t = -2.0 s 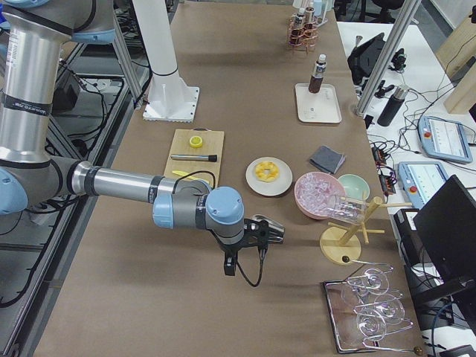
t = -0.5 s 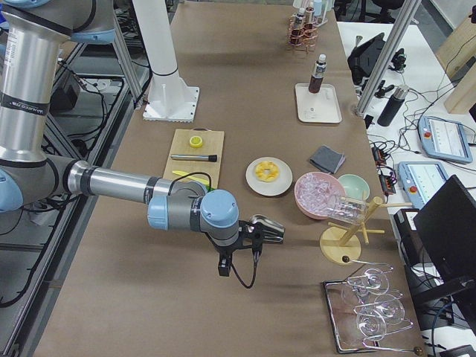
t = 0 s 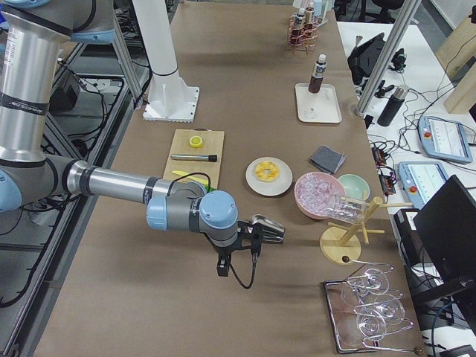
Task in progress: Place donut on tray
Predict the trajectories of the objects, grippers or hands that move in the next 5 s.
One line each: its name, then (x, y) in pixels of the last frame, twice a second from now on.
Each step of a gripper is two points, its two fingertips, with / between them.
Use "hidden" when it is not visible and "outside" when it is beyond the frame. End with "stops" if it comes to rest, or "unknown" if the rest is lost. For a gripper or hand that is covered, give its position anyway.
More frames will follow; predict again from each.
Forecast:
black robot gripper: (222, 276)/(223, 268) (223, 275)/(224, 268) (225, 275)/(226, 267) (225, 274)/(226, 267) (228, 268)/(229, 261) (235, 255)/(236, 247) (241, 232)/(243, 224) (247, 209)/(249, 201) (251, 198)/(253, 189) stops

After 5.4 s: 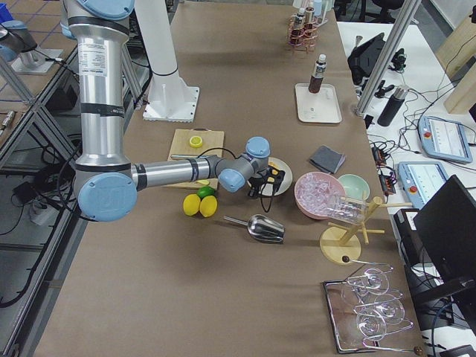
white round plate: (269, 176) (266, 176) (284, 152) (302, 126) (316, 105) stops
yellow donut: (267, 171) (265, 171) (282, 148) (301, 123) (315, 103) (315, 99) stops
black robot gripper: (253, 197)/(255, 188) (253, 195)/(254, 189) (269, 168)/(271, 162) (287, 139)/(289, 133) (300, 114)/(302, 109) (299, 106)/(300, 101) (298, 107)/(300, 101) (298, 108)/(300, 101) (286, 127)/(289, 120) (272, 152)/(274, 145) (263, 195)/(265, 188)

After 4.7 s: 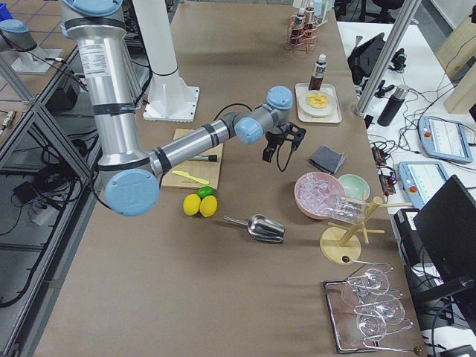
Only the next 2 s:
black robot gripper: (266, 161)/(269, 155) (261, 215)/(262, 208) (260, 252)/(260, 244) (266, 262)/(266, 255) (272, 273)/(272, 265)

